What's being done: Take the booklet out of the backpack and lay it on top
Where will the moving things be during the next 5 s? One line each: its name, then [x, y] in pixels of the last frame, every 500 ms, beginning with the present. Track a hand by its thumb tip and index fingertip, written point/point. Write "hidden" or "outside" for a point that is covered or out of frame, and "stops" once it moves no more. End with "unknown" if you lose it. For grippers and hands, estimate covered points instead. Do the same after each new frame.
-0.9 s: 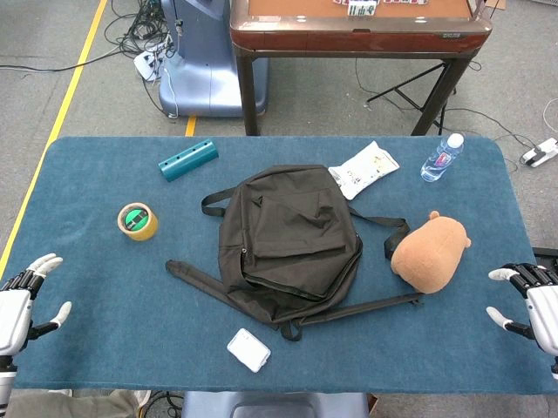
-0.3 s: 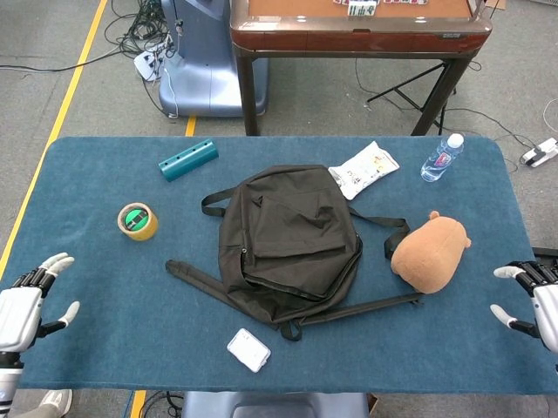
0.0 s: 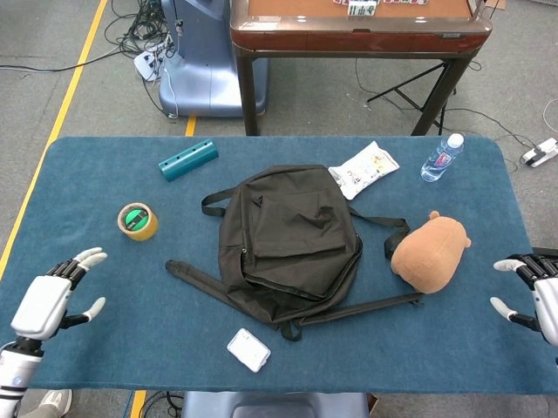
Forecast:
left robot hand: [104, 299]/[106, 255] [173, 298]/[190, 257] [232, 294]/[257, 257] [262, 285]/[279, 256] [259, 261]/[269, 243] [251, 223]/[247, 213] [240, 219]/[237, 210] [230, 216]/[227, 207] [233, 220]/[230, 211] stops
right robot hand: [492, 299]/[494, 266] [482, 296]/[483, 262] [475, 294]/[475, 260] [478, 295]/[479, 261] [464, 298]/[461, 265] [408, 306]/[397, 278] [343, 297]/[329, 273] [307, 288]/[290, 267] [306, 287]/[288, 266] [298, 287]/[281, 266] [292, 284]/[275, 261]

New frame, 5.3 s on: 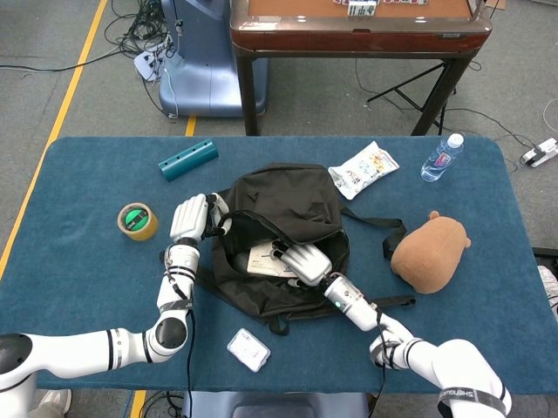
white booklet with yellow spine: [280, 242] [278, 238] [276, 234] [277, 236] [280, 244] [312, 232] [349, 195] [336, 199] [299, 229] [301, 255] [303, 259]
left robot hand: [229, 220]/[228, 212] [231, 220]/[229, 212] [231, 221]/[229, 212] [231, 221]/[229, 212] [227, 226]/[226, 216] [229, 255]/[233, 229] [222, 274]/[231, 237] [209, 271]/[218, 232] [194, 260]/[199, 221] [161, 256]/[161, 217] [117, 259]/[113, 219]
right robot hand: [289, 281]/[272, 256] [289, 272]/[273, 250] [285, 264]/[272, 246] [285, 263]/[276, 250] [289, 267]/[284, 258] [332, 241]/[327, 229] [371, 194]/[370, 181] [353, 195]/[352, 182] [312, 230]/[302, 212] [333, 273]/[313, 228] [409, 269]/[397, 241]

